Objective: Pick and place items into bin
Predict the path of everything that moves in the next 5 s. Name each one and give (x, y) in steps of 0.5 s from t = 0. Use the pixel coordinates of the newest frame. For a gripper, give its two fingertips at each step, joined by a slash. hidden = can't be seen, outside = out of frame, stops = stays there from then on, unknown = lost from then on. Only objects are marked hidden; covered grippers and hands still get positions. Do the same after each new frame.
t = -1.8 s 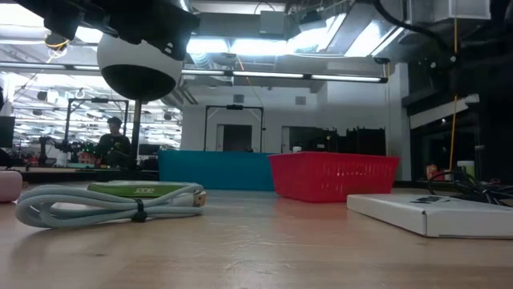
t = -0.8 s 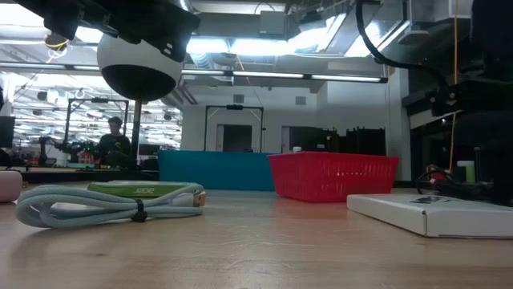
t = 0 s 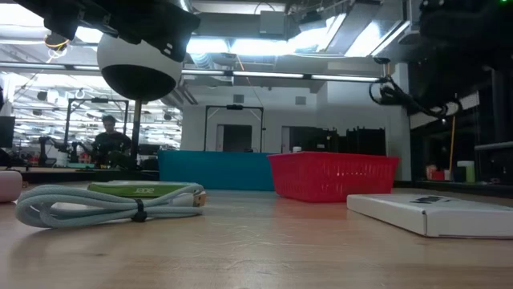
black coiled cable: (415, 99) (369, 94) (336, 107) (321, 134) hidden hidden hidden hidden hidden hidden hidden
robot's left gripper: (197, 24)/(197, 23) (197, 24)/(197, 24) (197, 24)/(197, 24) (203, 31)/(202, 30) (203, 31)/(202, 31) (203, 31)/(202, 31) (198, 42)/(198, 42) (208, 56)/(208, 56) (205, 65)/(205, 65) (182, 74)/(182, 74) (151, 87)/(151, 87)
robot's right gripper: (420, 113)/(420, 113) (378, 110)/(378, 110) (338, 118)/(338, 118) (326, 148)/(326, 148) (321, 162)/(321, 162) (318, 166)/(320, 166) (312, 144)/(315, 144) (289, 101)/(291, 102) (274, 90)/(274, 92) (269, 88)/(269, 88) (248, 84)/(248, 84)

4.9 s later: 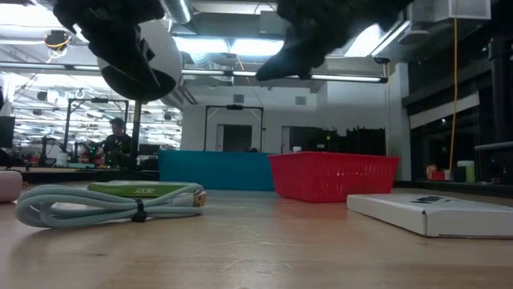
robot's left gripper: (156, 88)/(156, 88) (138, 113)/(138, 113) (117, 148)/(117, 148) (114, 159)/(114, 159) (120, 171)/(120, 171) (120, 171)/(120, 171) (120, 171)/(120, 171) (119, 172)/(119, 172) (118, 175)/(118, 175) (118, 177)/(118, 177) (118, 184)/(118, 184)
robot's right gripper: (254, 83)/(254, 83) (228, 112)/(228, 112) (211, 104)/(211, 105) (210, 96)/(210, 100) stops

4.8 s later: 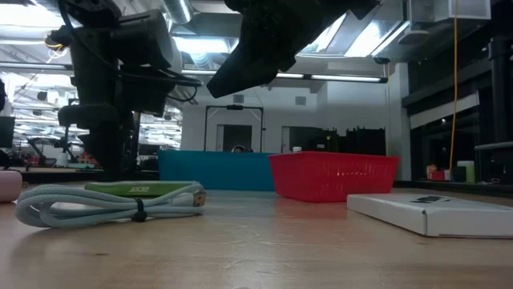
green and white Acer box: (140, 191) (143, 190) (147, 190) (148, 191) (149, 191) (149, 191) (149, 191) (150, 191) (154, 189) (159, 184) (164, 179)
robot's right gripper: (210, 97)/(211, 101) (211, 137)/(213, 134) (209, 165)/(209, 158) (203, 198)/(204, 186) (200, 194)/(200, 181) (199, 212)/(198, 197) (202, 199)/(199, 183) (202, 200)/(199, 184) (201, 205)/(198, 189) (198, 194)/(195, 178) (194, 181)/(192, 174)

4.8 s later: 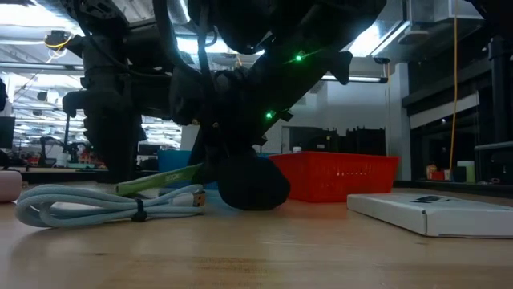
green and white Acer box: (163, 181) (165, 177) (182, 148) (200, 92) (215, 107) (229, 121) (236, 137) (232, 153) hidden hidden hidden
robot's left gripper: (121, 185)/(121, 184) (123, 180)/(123, 180) (148, 127)/(148, 127) (157, 68)/(157, 68) (163, 50)/(163, 49) (169, 54)/(169, 54) (172, 59)/(172, 59) (169, 62)/(169, 62) (162, 73)/(162, 73) (159, 76)/(159, 76) (153, 80)/(153, 80)
robot's right gripper: (194, 185)/(192, 170) (193, 178)/(193, 177) (199, 151)/(199, 151) (219, 95)/(220, 95) (233, 100)/(233, 100) (243, 116)/(243, 116) (247, 138)/(247, 138) (245, 156)/(246, 155) (244, 157)/(247, 153) (238, 132)/(239, 130) (266, 88)/(266, 88)

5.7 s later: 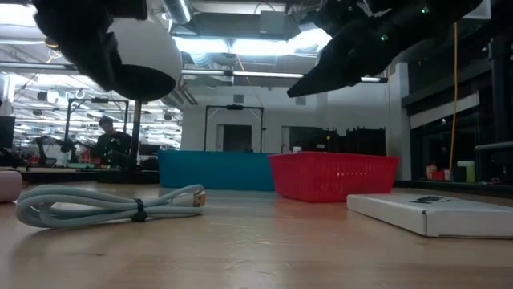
robot's left gripper: (110, 89)/(110, 89) (23, 84)/(23, 84) (55, 91)/(55, 91) (43, 105)/(43, 105) (31, 115)/(32, 115) (20, 115)/(38, 113) (13, 116)/(42, 115) outside/(35, 107) outside outside outside
robot's right gripper: (286, 100)/(286, 100) (292, 111)/(292, 111) (296, 117)/(296, 117) (300, 123)/(300, 123) (301, 123)/(301, 123) (301, 123)/(301, 123) (301, 135)/(301, 135) stops

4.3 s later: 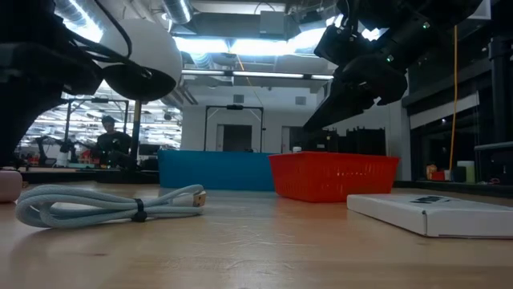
small pink charger: (3, 186) (5, 186) (12, 180) (50, 143) (141, 108) (210, 84) (239, 61) (245, 51) (251, 43) (253, 41) (254, 40)
robot's left gripper: outside outside outside (36, 149)/(48, 144) (143, 122)/(145, 118) (216, 94)/(214, 91) (245, 72)/(242, 67) (252, 58)/(248, 53) (256, 57)/(252, 52) (258, 54)/(254, 47) (261, 52)/(257, 46)
robot's right gripper: (301, 135)/(301, 135) (302, 134)/(302, 134) (302, 134)/(302, 134) (301, 133)/(301, 133) (290, 118)/(290, 118) (278, 94)/(278, 94) (279, 81)/(278, 83) (268, 46)/(267, 56) (265, 29)/(264, 44) (254, 33)/(255, 45) (253, 38)/(255, 47)

